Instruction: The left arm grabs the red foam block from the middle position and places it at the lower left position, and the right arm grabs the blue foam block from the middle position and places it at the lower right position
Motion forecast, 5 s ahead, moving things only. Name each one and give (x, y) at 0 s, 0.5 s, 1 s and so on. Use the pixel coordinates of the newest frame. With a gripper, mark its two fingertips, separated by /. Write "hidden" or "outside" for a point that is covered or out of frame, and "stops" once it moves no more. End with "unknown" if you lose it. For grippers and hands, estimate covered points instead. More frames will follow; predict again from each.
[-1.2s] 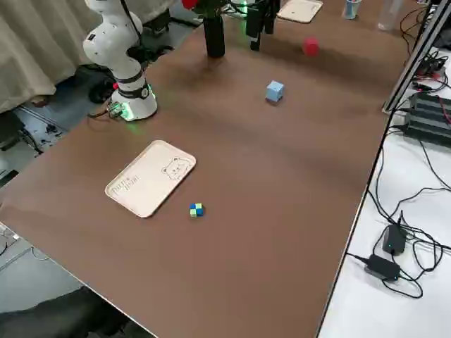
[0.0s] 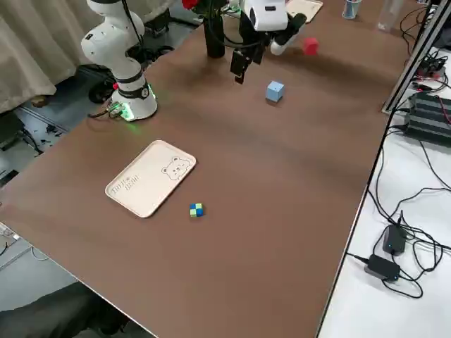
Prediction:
blue foam block: (275, 91) (275, 91) (275, 91) (275, 91) (275, 91) (274, 92) (274, 92) (278, 91) (283, 90) (263, 110) (236, 135)
red foam block: (311, 46) hidden hidden hidden (312, 40) (316, 25) (320, 10) hidden hidden hidden hidden
robot's left gripper: outside (324, 9)/(322, 1) (319, 23)/(314, 15) (314, 42)/(310, 33) (312, 47)/(308, 38) (312, 49)/(310, 43) (325, 21)/(322, 14) outside outside outside (314, 3)/outside
robot's right gripper: (239, 81)/(256, 64) (255, 75)/(266, 58) (263, 78)/(272, 62) (274, 79)/(285, 67) (273, 87)/(284, 77) (272, 88)/(282, 79) (270, 92)/(279, 84) (268, 93)/(274, 88) (280, 86)/(287, 83) (266, 100)/(276, 94) (233, 130)/(244, 122)

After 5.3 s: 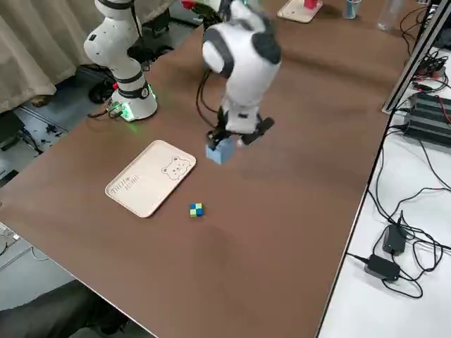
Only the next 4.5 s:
blue foam block: (220, 150) (190, 163) (178, 168) (170, 171) (165, 172) stops
robot's right gripper: (213, 147)/(224, 139) (182, 163)/(192, 155) (171, 168)/(179, 161) (163, 170)/(170, 162) (158, 172)/(165, 164) (159, 171)/(170, 156) (210, 122)/(222, 108) (251, 78)/(262, 64) (262, 56)/(277, 41) (258, 56)/(272, 41)

